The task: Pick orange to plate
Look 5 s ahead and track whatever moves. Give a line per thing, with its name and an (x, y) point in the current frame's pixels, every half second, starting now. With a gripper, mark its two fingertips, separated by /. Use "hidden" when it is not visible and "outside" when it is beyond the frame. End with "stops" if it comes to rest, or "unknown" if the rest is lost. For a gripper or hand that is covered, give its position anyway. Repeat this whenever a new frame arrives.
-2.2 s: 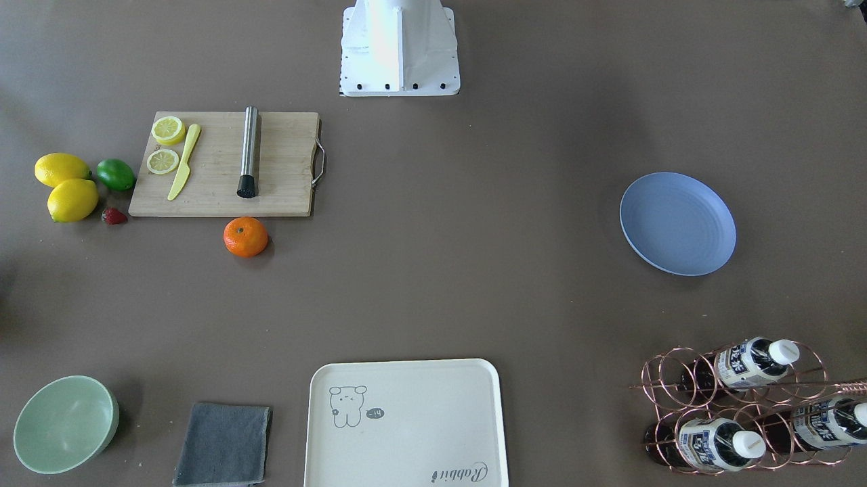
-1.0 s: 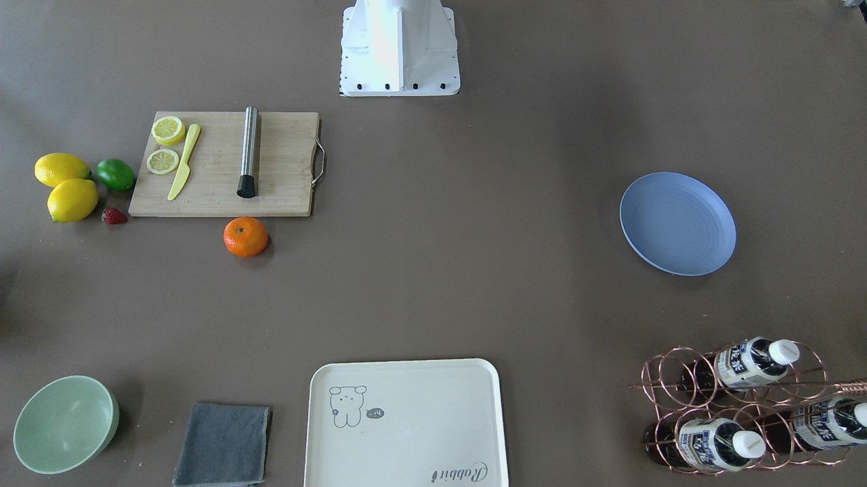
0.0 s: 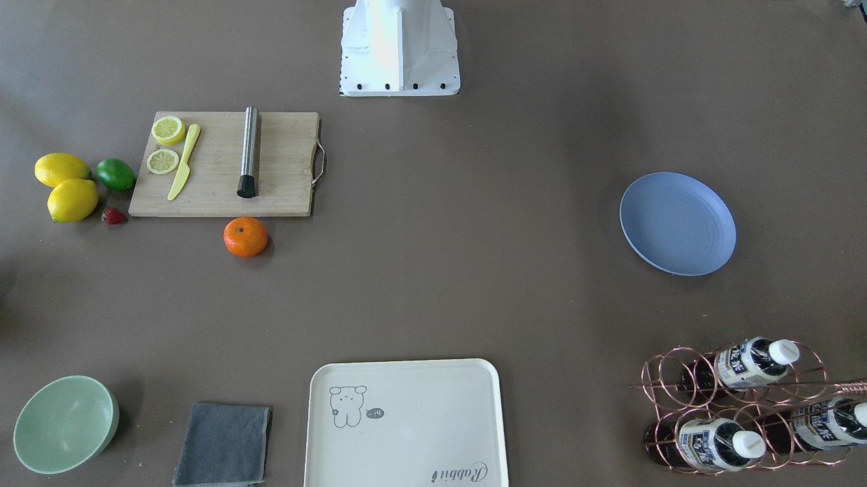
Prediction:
blue plate: (677, 223) (677, 223) (675, 223) (673, 223) (671, 223) (641, 236) (576, 232) (485, 215) (423, 204) (408, 202) (393, 201)
robot's left gripper: outside outside/(827, 170) (789, 216)/(750, 212) (751, 230)/(716, 226) (728, 233)/(718, 231) (710, 236)/(709, 236) (625, 237)/(624, 237) (521, 209)/(520, 209) (455, 191)/(454, 191) (444, 193)/(442, 193) (461, 192)/(430, 193)
robot's right gripper: outside outside outside outside outside outside outside outside (89, 206)/(36, 226) (218, 212)/(167, 226) (273, 221)/(226, 233)

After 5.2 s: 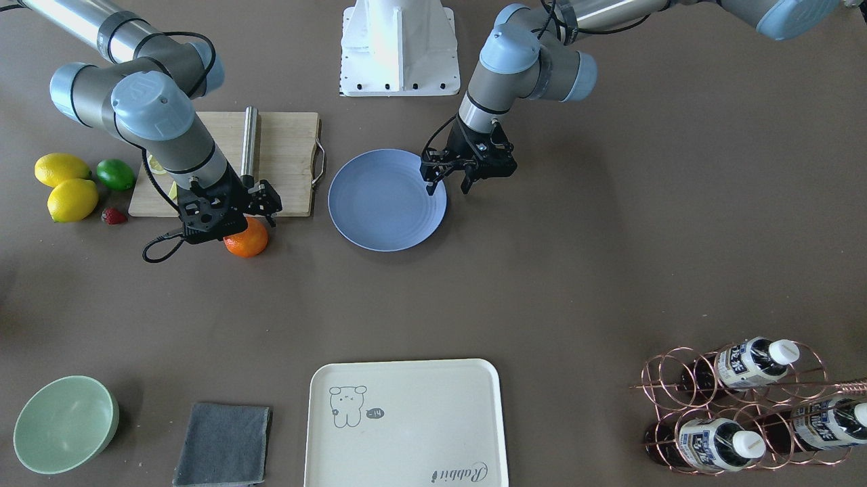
orange: (245, 237) (286, 220) (327, 204) (362, 192) (380, 190) (397, 188) stops
robot's left gripper: (462, 193)/(430, 194) (463, 193)/(431, 194) (492, 205)/(458, 205) (594, 225)/(558, 223) (610, 227)/(572, 225) (612, 227)/(574, 225) (678, 235)/(635, 232) (817, 225)/(765, 222) outside outside outside
robot's right gripper: (276, 226)/(230, 237) (268, 232)/(230, 241) (303, 213)/(264, 222) (396, 188)/(359, 195) (417, 186)/(382, 192) (421, 185)/(378, 193) (384, 197)/(337, 205) (164, 236)/(109, 249) outside outside outside

